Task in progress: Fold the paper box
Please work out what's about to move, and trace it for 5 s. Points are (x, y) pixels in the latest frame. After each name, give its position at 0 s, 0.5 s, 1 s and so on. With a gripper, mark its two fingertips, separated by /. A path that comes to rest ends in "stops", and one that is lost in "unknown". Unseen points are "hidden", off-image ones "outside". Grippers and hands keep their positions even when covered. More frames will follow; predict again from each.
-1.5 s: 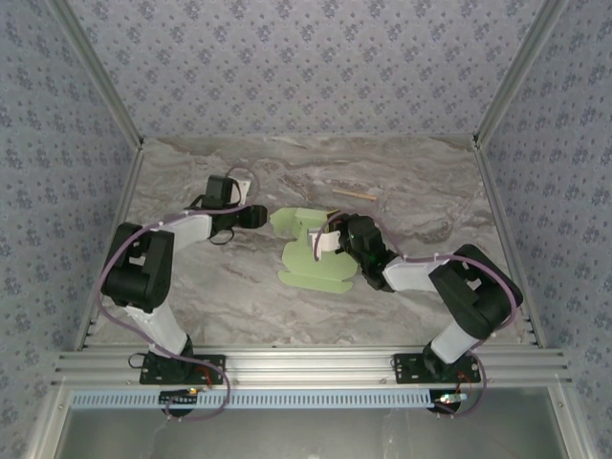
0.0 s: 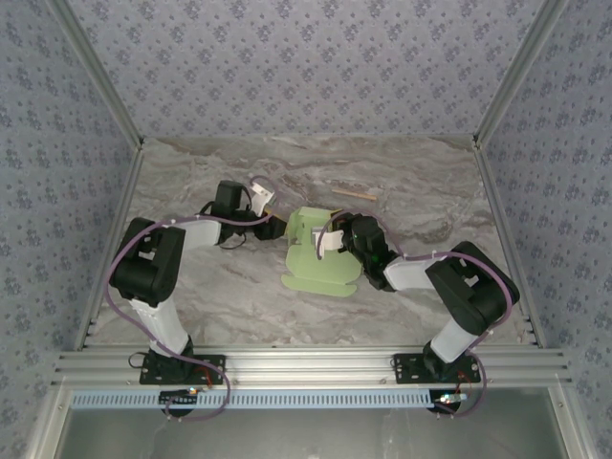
robot's left gripper: (279, 219)/(288, 226) (261, 215)/(274, 219) (273, 246)/(289, 251) (268, 248)/(285, 255) (267, 241)/(284, 248) (273, 227)/(288, 235) (287, 220)/(291, 222) (300, 228)/(304, 230) (297, 231)/(307, 237) (263, 220)/(277, 227) (264, 220)/(277, 224)

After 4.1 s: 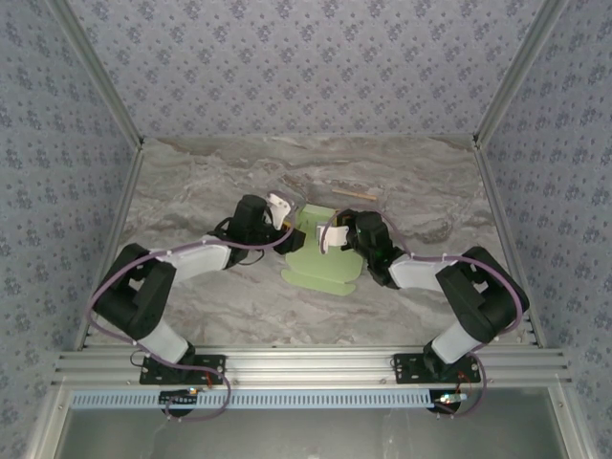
robot's left gripper: (294, 229)/(305, 235) (253, 218)/(268, 223) (270, 221)/(283, 226) (282, 223)/(292, 231) (286, 226)/(295, 234) (288, 225)/(296, 233) (271, 220)/(281, 228) (281, 220)/(290, 227) (291, 222)/(299, 230) (294, 220)/(301, 227) (299, 217)/(306, 224)

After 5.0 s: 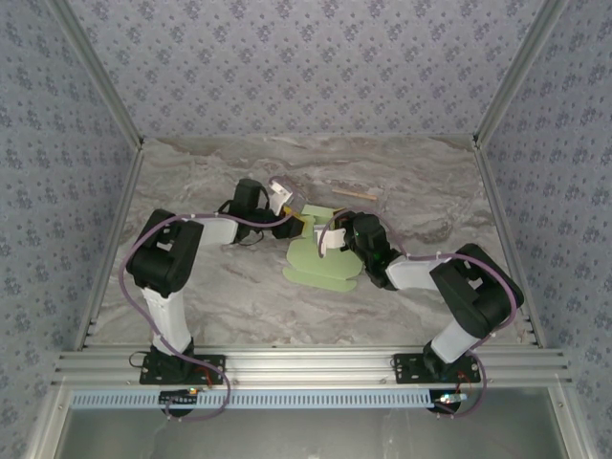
robot's left gripper: (299, 217)/(306, 224) (299, 213)/(307, 220) (300, 215)/(308, 221) (301, 215)/(308, 219) (301, 215)/(306, 217) (300, 214)/(305, 215) (297, 214)/(306, 215) (295, 218)/(308, 221) (294, 213)/(304, 216) stops

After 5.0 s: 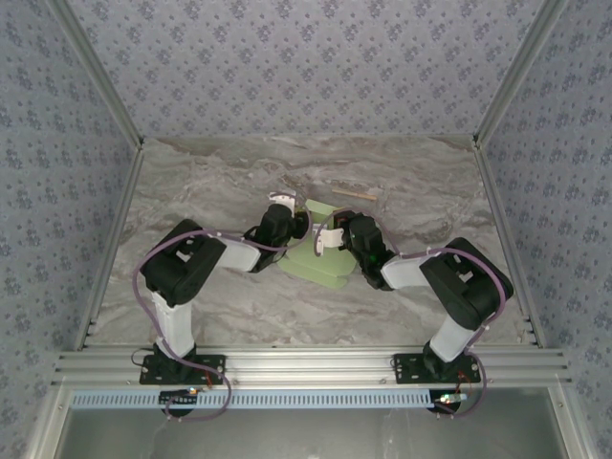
robot's left gripper: (295, 210)/(306, 211) (294, 212)/(306, 215) (295, 212)/(304, 214) (297, 211)/(305, 211) (295, 212)/(306, 211) (294, 214)/(308, 217) (293, 221)/(306, 225) (298, 214)/(307, 217) (302, 215)/(307, 216) (299, 215)/(301, 215) (284, 213)/(287, 213)
robot's right gripper: (335, 212)/(335, 211) (334, 212)/(334, 211) (334, 212)/(334, 211) (335, 212)/(335, 212) (335, 212)/(335, 211) (335, 213)/(335, 212) (335, 213)/(335, 212) (335, 212)/(336, 212) (336, 212)/(336, 211) (332, 216)/(333, 210) (326, 225)/(332, 206)

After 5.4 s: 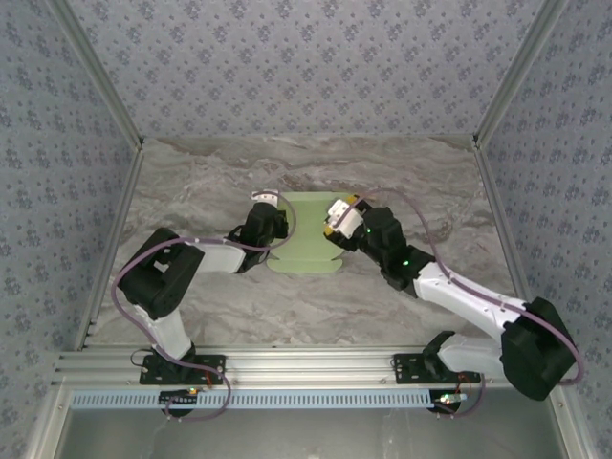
robot's right gripper: (329, 223)/(346, 202) (332, 195)/(355, 188) (319, 196)/(341, 193) (318, 199)/(338, 199) (314, 201)/(328, 204) (318, 198)/(324, 202) (324, 203)/(340, 209) (327, 230)/(349, 234) (324, 224)/(347, 228) (320, 217)/(339, 219) (312, 221)/(325, 221)

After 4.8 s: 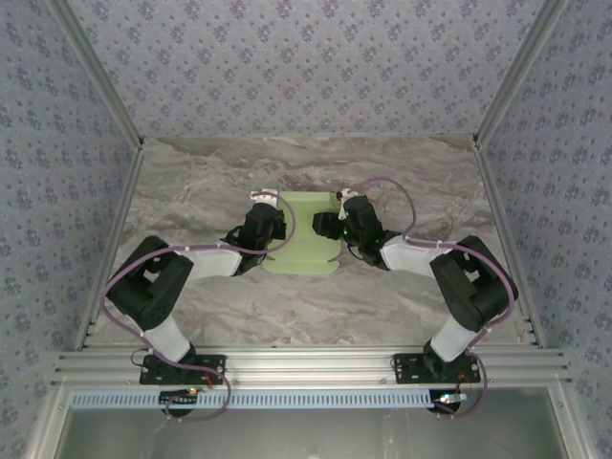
robot's right gripper: (316, 218)/(330, 218) (312, 224)/(325, 224) (333, 218)/(352, 213) (376, 205)/(390, 206) (346, 211)/(356, 208) (332, 218)/(339, 213) (322, 220)/(329, 214) (319, 217)/(326, 211) (317, 210)/(325, 204) (321, 203)/(326, 200) (322, 198)/(328, 196)

